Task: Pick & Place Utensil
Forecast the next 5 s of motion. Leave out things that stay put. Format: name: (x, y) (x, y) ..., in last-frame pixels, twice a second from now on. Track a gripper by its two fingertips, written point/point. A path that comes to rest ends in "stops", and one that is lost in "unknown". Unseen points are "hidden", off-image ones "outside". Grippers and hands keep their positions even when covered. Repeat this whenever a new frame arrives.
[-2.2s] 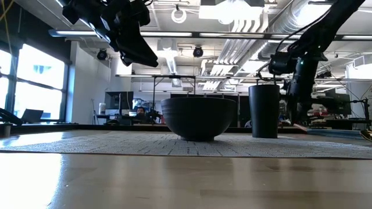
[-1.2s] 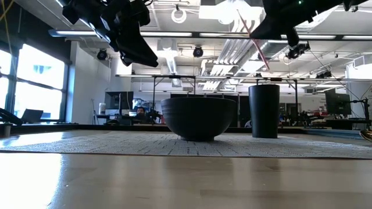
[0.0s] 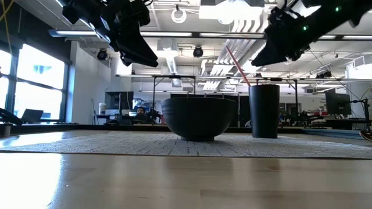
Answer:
metal spoon: (368, 136) (368, 136) (368, 136) (368, 136) (368, 136) (366, 139) (350, 121) (326, 89) (271, 69) (223, 80) (215, 94)
robot's left gripper: (156, 65)/(156, 60) (156, 65)/(155, 60) (156, 65)/(156, 60) (156, 65)/(156, 60) (156, 65)/(156, 60) (156, 65)/(156, 60) (156, 65)/(156, 60) (155, 64)/(154, 59) (140, 57)/(138, 51) (132, 45)/(130, 39) (129, 44)/(127, 38)
robot's right gripper: (251, 64)/(254, 64) (288, 54)/(291, 59) outside outside outside outside (370, 138)/(371, 138) (330, 91)/(330, 91) (254, 64)/(254, 64) (209, 77)/(209, 77) (207, 91)/(208, 92)

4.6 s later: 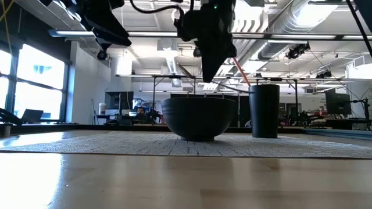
metal spoon: (214, 82) (216, 96) (213, 97) (210, 98) (212, 104) (214, 109) stops
robot's right gripper: (207, 81)/(207, 81) (208, 96)/(208, 96) (201, 96)/(201, 96) (201, 97)/(202, 98) (200, 99)/(200, 100) (196, 97)/(199, 99) (249, 59)/(249, 61) outside outside outside outside

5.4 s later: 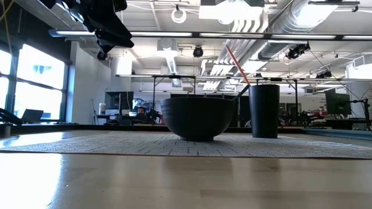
metal fork: hidden hidden hidden hidden hidden hidden (320, 145) (320, 144) (309, 128) (257, 48) (215, 76)
robot's right gripper: outside outside outside outside (348, 133)/(348, 133) (320, 141)/(319, 140) (308, 135)/(306, 133) (308, 152)/(307, 150) (304, 134)/(304, 134) (243, 50)/(243, 50) (207, 79)/(207, 79)

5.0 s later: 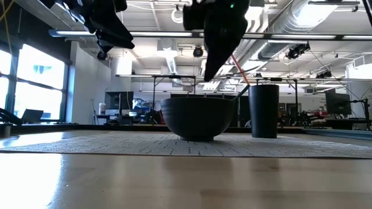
metal fork: (215, 76) (213, 95) (212, 106) (216, 111) stops
robot's left gripper: (133, 46)/(132, 40) (133, 46)/(132, 40) (133, 46)/(132, 40) (132, 48)/(131, 42) (132, 50)/(131, 43) (132, 50)/(131, 44) (132, 50)/(131, 44) (132, 50)/(131, 44) (137, 41)/(135, 35) (117, 19)/(111, 12) (79, 8)/(71, 1)
robot's right gripper: (207, 79)/(207, 79) (205, 99)/(205, 99) (198, 103)/(198, 103) (202, 65)/(201, 66) (239, 33)/(238, 34) (290, 5)/(290, 5) (300, 43)/(300, 43) (306, 33)/(305, 34) (305, 43)/(305, 43) stops

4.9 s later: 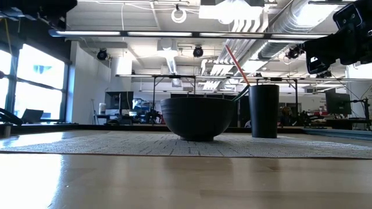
robot's left gripper: (80, 1)/outside (92, 18)/(86, 12) (101, 52)/(98, 49) (101, 58)/(98, 55) stops

